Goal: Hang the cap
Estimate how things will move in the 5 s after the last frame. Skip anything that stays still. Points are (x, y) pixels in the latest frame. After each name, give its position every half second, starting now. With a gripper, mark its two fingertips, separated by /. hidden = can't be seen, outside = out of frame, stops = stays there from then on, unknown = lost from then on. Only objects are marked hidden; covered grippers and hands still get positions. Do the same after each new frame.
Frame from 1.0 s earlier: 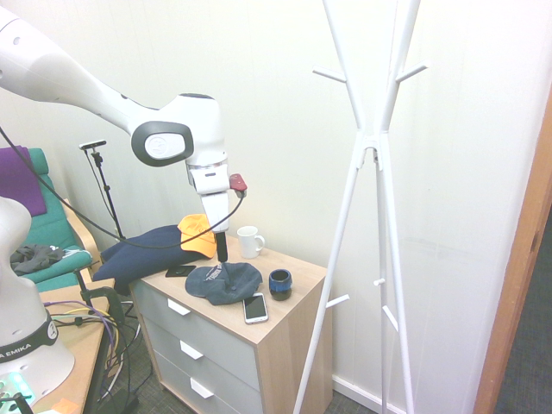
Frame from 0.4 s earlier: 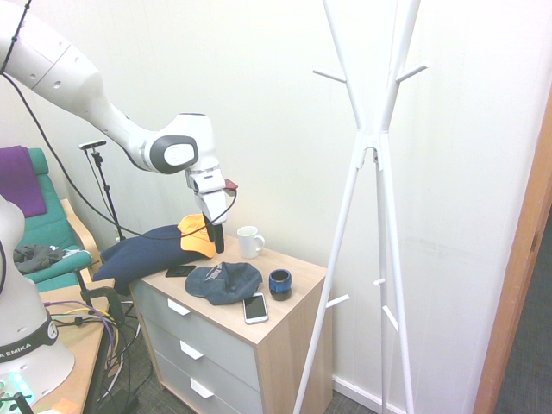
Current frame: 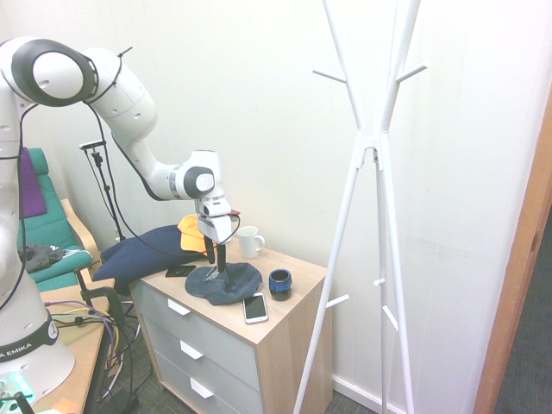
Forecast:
dark blue baseball cap: (224, 283) (224, 283) (224, 283) (224, 283) (224, 284) (225, 285) (230, 280) (241, 260) (256, 219) (270, 150) (283, 82)
gripper: (222, 268)/(212, 261) (230, 287)/(221, 279) (217, 289)/(208, 281) (212, 291)/(204, 283) (214, 294)/(207, 287) (221, 297)/(217, 294) (222, 293)/(222, 293) (231, 247)/(231, 247) (243, 210)/(243, 210) (253, 133)/(253, 133) (259, 37)/(259, 37)

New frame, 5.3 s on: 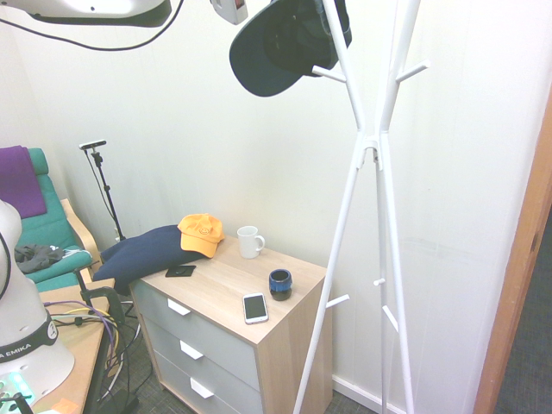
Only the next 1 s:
dark blue baseball cap: (291, 41) (307, 78) (308, 112)
gripper: outside (300, 43)/(300, 43) (283, 94)/(283, 94)

